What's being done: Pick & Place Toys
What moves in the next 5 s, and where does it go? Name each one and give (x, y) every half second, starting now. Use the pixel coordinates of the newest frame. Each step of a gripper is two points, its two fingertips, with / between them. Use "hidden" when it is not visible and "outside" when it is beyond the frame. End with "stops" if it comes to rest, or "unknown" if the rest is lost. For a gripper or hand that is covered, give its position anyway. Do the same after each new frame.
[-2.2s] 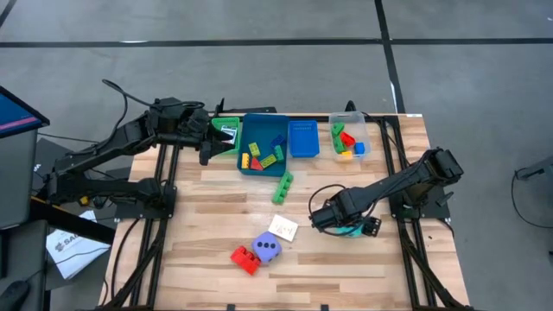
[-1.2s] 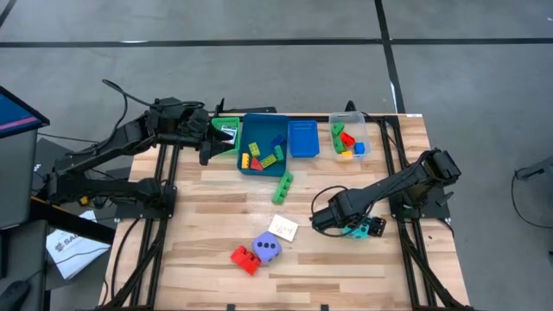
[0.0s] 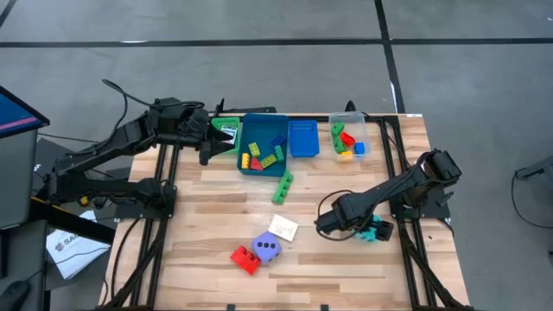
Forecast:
robot's right gripper: (359, 227)/(381, 235) (356, 229)/(379, 237) (357, 226)/(379, 235) (356, 224)/(379, 233) (356, 215)/(378, 223) (356, 221)/(379, 228) (343, 255)/(366, 260) (331, 254)/(355, 258) (357, 234)/(383, 240) (368, 220)/(391, 226) (378, 218)/(379, 218)

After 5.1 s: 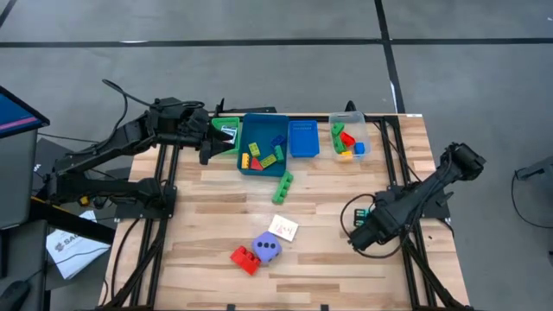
turquoise foam die: (367, 220) (366, 222) (349, 215) (335, 210) (327, 208) (323, 206) (323, 206) (323, 207) (324, 209) (324, 211) (327, 213)
robot's right gripper: (385, 220)/(386, 220) (389, 224)/(389, 224) (362, 224)/(362, 224) (370, 217)/(370, 217) (344, 205)/(344, 205) (327, 208)/(327, 208) (325, 217)/(327, 215) (320, 212)/(336, 200) (319, 205)/(334, 190) (317, 206)/(331, 189) (320, 221)/(331, 203)

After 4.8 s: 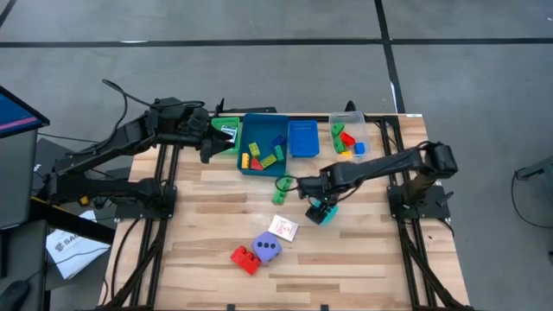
turquoise foam die: (324, 212) (333, 214) (334, 190) (315, 140) (307, 119) (306, 117) (306, 118) (308, 117) (308, 122) stops
robot's left gripper: (232, 138)/(235, 144) (232, 138)/(235, 145) (232, 138)/(235, 145) (233, 138)/(235, 144) (233, 137)/(235, 144) (232, 130)/(235, 137) (232, 127)/(236, 134) stops
robot's right gripper: (317, 216)/(329, 198) (325, 221)/(337, 206) (325, 197)/(341, 189) (308, 137)/(324, 137) (298, 114)/(314, 116) (297, 116)/(316, 114) (297, 118)/(315, 117) (298, 116)/(316, 115) (298, 122)/(315, 120) stops

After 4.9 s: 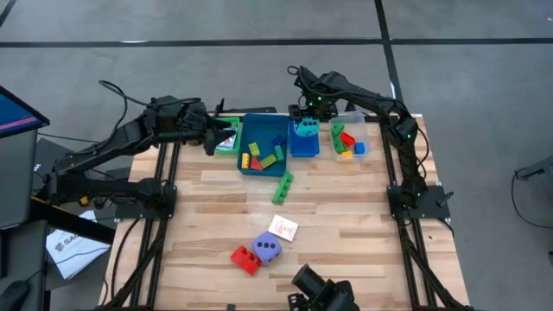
robot's right gripper: (298, 122)/(315, 122) (297, 124)/(314, 123) (297, 124)/(314, 123) (295, 124)/(314, 124) (296, 124)/(314, 124) (294, 125)/(313, 124) (294, 126)/(313, 125) (293, 127)/(312, 126) (291, 124)/(309, 122) (289, 129)/(307, 126) (295, 132)/(313, 126)

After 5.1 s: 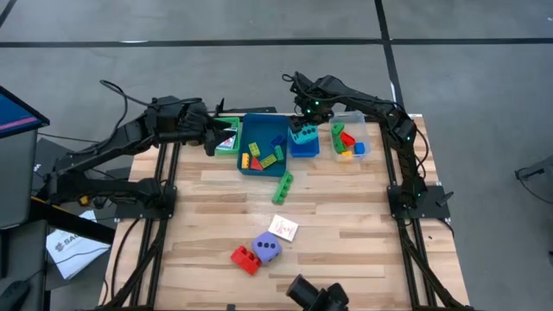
robot's left gripper: (232, 126)/(236, 132) (262, 132)/(267, 140) (287, 132)/(291, 140) (293, 135)/(297, 142) (297, 130)/(300, 135) (297, 135)/(297, 135) (296, 138)/(296, 138) (296, 138)/(296, 138) (293, 140)/(293, 140) (284, 127)/(284, 127) (290, 128)/(290, 128)

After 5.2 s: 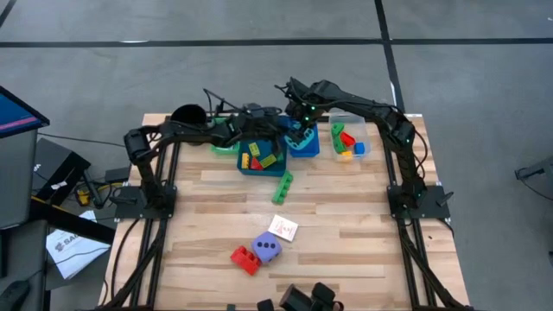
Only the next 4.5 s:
robot's right gripper: (293, 141)/(304, 128) (299, 142)/(310, 128) (299, 139)/(310, 125) (304, 134)/(315, 120) (298, 137)/(308, 124) (299, 137)/(309, 124) (299, 137)/(309, 124) (295, 137)/(306, 124) stops

